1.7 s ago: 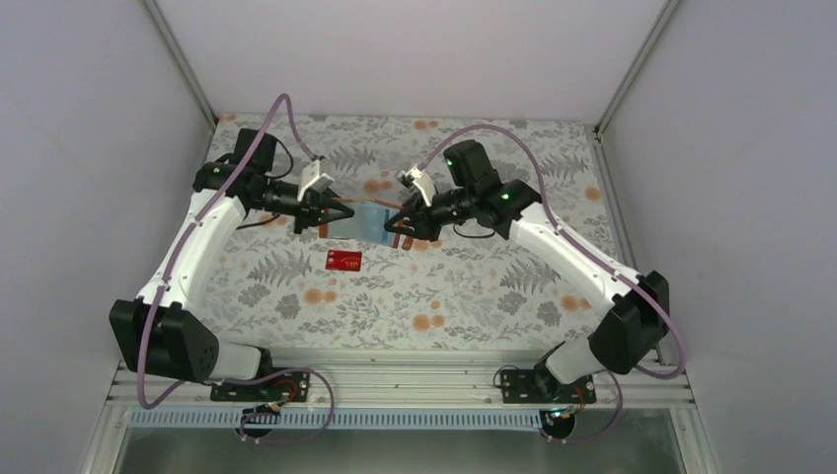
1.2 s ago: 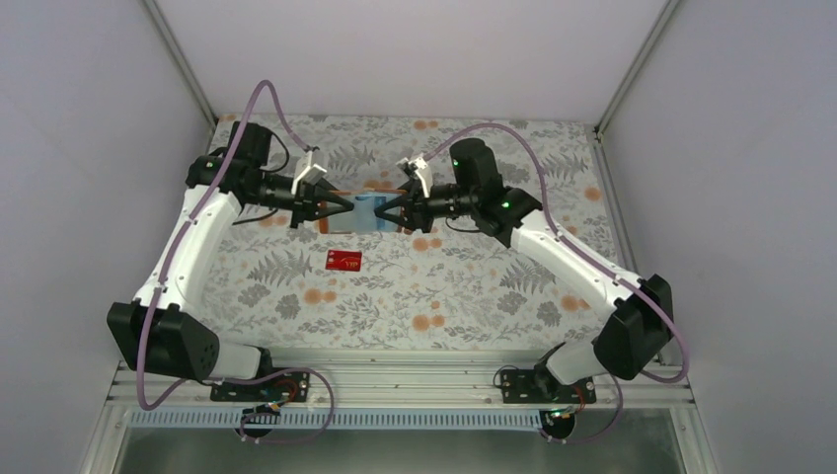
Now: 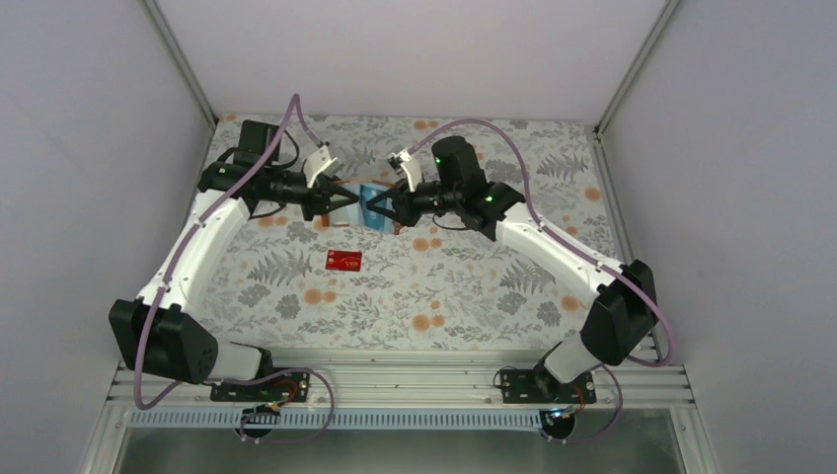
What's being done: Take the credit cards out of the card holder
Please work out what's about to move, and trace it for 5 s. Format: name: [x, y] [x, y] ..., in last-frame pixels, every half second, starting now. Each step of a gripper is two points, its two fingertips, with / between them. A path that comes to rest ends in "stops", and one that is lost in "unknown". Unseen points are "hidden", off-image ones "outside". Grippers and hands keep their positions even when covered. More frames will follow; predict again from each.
brown card holder with clear sleeves: [362, 207] [374, 199] [386, 191] [390, 194] [382, 199] [382, 203] [380, 205] [376, 202] [372, 200] stops
blue credit card: [375, 207] [387, 200] [398, 193] [398, 196] [384, 202] [383, 206] [380, 208] [378, 206] stops
robot's left gripper: [356, 193]/[357, 197] [356, 202]/[356, 203] [328, 173]/[333, 182] [366, 190]/[369, 203] [369, 196]/[371, 205] [368, 200]/[370, 210] [368, 202]/[368, 204] [370, 202]/[370, 207] [367, 198]/[367, 198] [361, 190]/[361, 190] [351, 188]/[351, 188]
robot's right gripper: [367, 205]/[369, 203] [382, 206]/[385, 202] [394, 198]/[396, 196] [401, 189]/[405, 188] [384, 193]/[386, 191] [387, 200]/[389, 197] stops

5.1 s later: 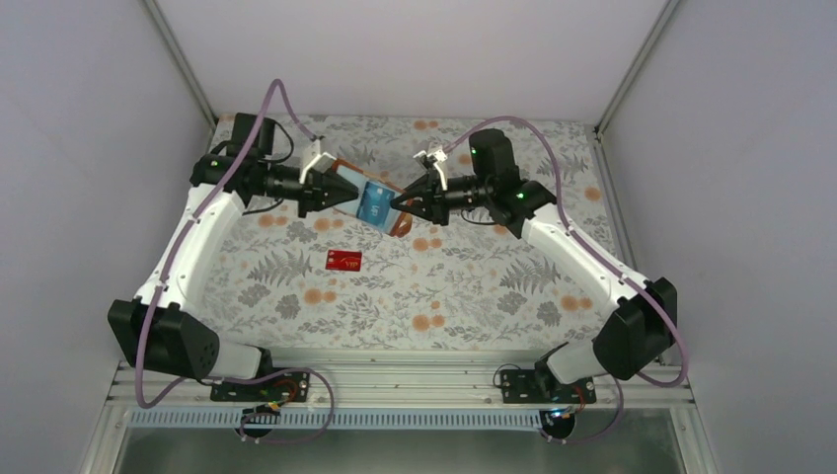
brown card holder with clear sleeves: [370, 199] [373, 200] [376, 200] [377, 198] [374, 191] [371, 185] [373, 189] [373, 194] [371, 194] [373, 196] [382, 186]
blue credit card: [375, 204] [377, 203] [378, 202] [378, 199] [376, 193] [374, 186] [374, 192] [374, 196] [373, 196] [374, 197] [367, 187]
robot's left gripper: [357, 191]/[357, 193] [367, 192]/[369, 205] [374, 202]/[374, 202] [371, 190]/[371, 190] [366, 175]/[366, 175] [365, 176]/[365, 176] [363, 187]/[363, 193] stops

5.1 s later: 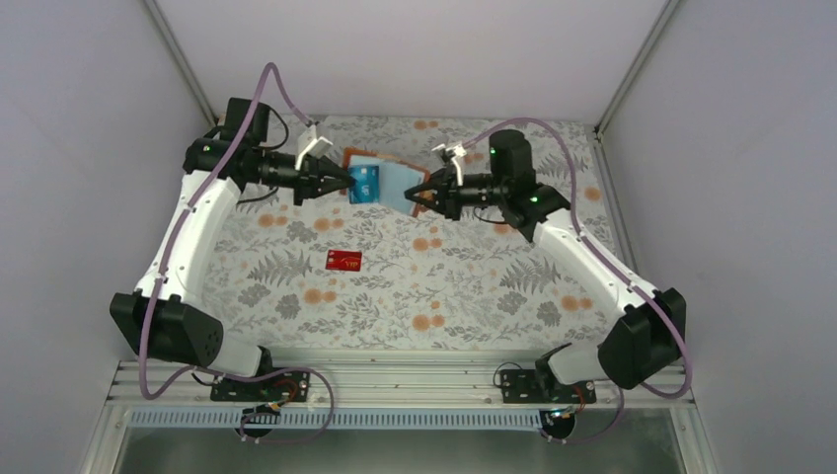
brown card holder with clear sleeves: [386, 182] [411, 165] [436, 149] [425, 187] [400, 247] [418, 219] [426, 204] stops
blue credit card: [364, 183] [353, 187] [342, 190] [338, 163] [337, 123] [342, 132] [344, 136] [358, 134] [361, 135] [364, 138] [369, 156]
robot's left gripper: [354, 180]/[354, 180] [331, 164]/[331, 164] [331, 186]/[331, 186] [338, 163]/[338, 163] [328, 121]/[328, 121] [332, 132]/[332, 132] [334, 135]/[334, 135] [344, 126]/[344, 126] [351, 134]/[351, 134] [352, 137]/[352, 137] [357, 142]/[357, 143]
robot's right gripper: [407, 193]/[408, 191] [445, 167]/[447, 167] [454, 157]/[456, 157] [437, 192]/[439, 192] [411, 249]/[413, 249] [436, 218]/[438, 218] [454, 180]/[479, 191] [382, 155]/[399, 131] [368, 158]/[373, 149] [382, 159]/[390, 146] [377, 160]/[377, 160]

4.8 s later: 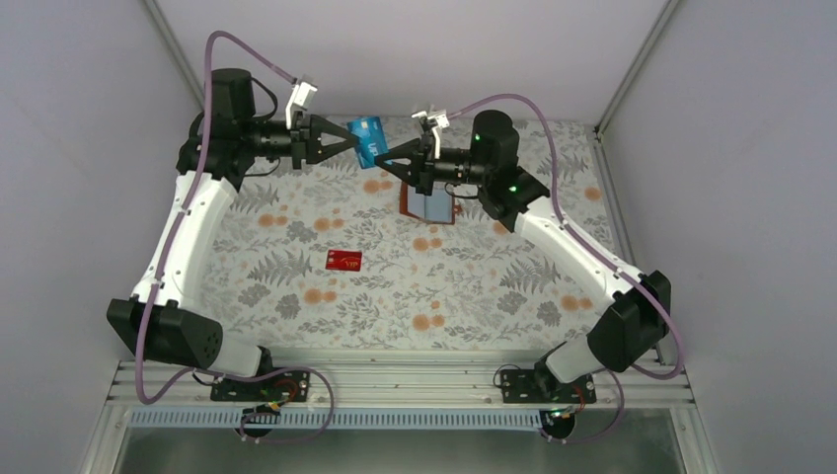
blue credit card: [369, 141] [368, 188] [366, 230] [361, 209] [364, 181] [366, 177] [374, 199] [393, 252] [392, 258] stops
robot's left gripper: [356, 140]/[356, 140] [332, 135]/[345, 158] [355, 200]/[354, 230] [355, 214]/[355, 214] [349, 173]/[349, 173] [348, 173]/[348, 173] [338, 157]/[352, 183] [312, 159]/[340, 179] stops
robot's right gripper: [376, 159]/[376, 158] [399, 177]/[399, 176] [378, 240]/[378, 240] [376, 236]/[381, 225] [378, 206]/[388, 190] [380, 186]/[381, 184] [386, 177]/[387, 177] [402, 264]/[403, 264] [400, 261]/[400, 262] [402, 263]/[407, 264] [409, 257]/[424, 261]

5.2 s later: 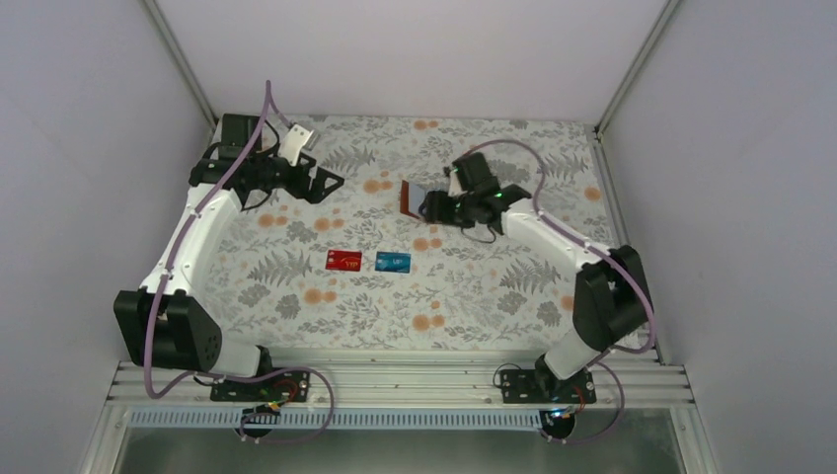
brown card holder with clear sleeves: [428, 203] [428, 203] [413, 206] [402, 210] [395, 166] [396, 153] [401, 156] stops
robot's left gripper: [316, 162]/[343, 180] [348, 183]/[371, 184] [376, 195]/[396, 193] [396, 205]/[396, 205] [388, 151]/[389, 151] [382, 135]/[382, 136] [392, 148]/[392, 149] [395, 148]/[396, 151] [390, 141]/[400, 169] [389, 152]/[389, 153] [391, 157]/[391, 158]
robot's right gripper: [421, 210]/[442, 214] [444, 197]/[462, 201] [425, 196]/[440, 199] [416, 206]/[431, 209] [432, 156]/[457, 145] [429, 162]/[449, 140] [420, 162]/[431, 148] [409, 160]/[410, 158] [405, 157]/[406, 155] [425, 165]/[435, 152] [424, 170]/[435, 156]

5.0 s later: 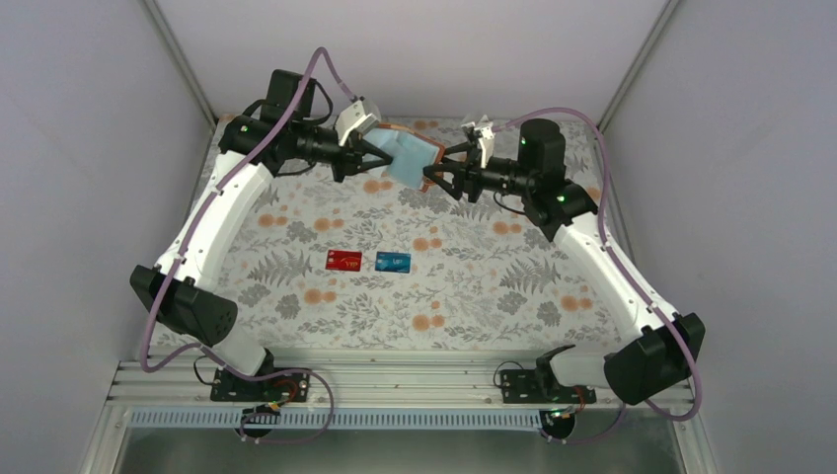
brown card holder with clear sleeves: [404, 156] [404, 156] [402, 150] [400, 145] [397, 140] [391, 151] stops
robot's left gripper: [391, 158]/[392, 158] [392, 159]/[392, 159] [387, 143]/[397, 180] [394, 136]/[412, 175] [345, 106]/[375, 138] [361, 129]/[376, 167] [370, 163]/[370, 164] [370, 163]/[370, 164] [374, 162]/[374, 162] stops
robot's right gripper: [424, 170]/[435, 155] [406, 166]/[408, 163] [402, 160]/[404, 158] [403, 149]/[405, 148] [402, 153]/[404, 153] [400, 161]/[402, 159] [400, 182]/[405, 169] [421, 185]/[428, 167] [415, 176]/[423, 157] [400, 171]/[407, 158] [389, 158]/[390, 156]

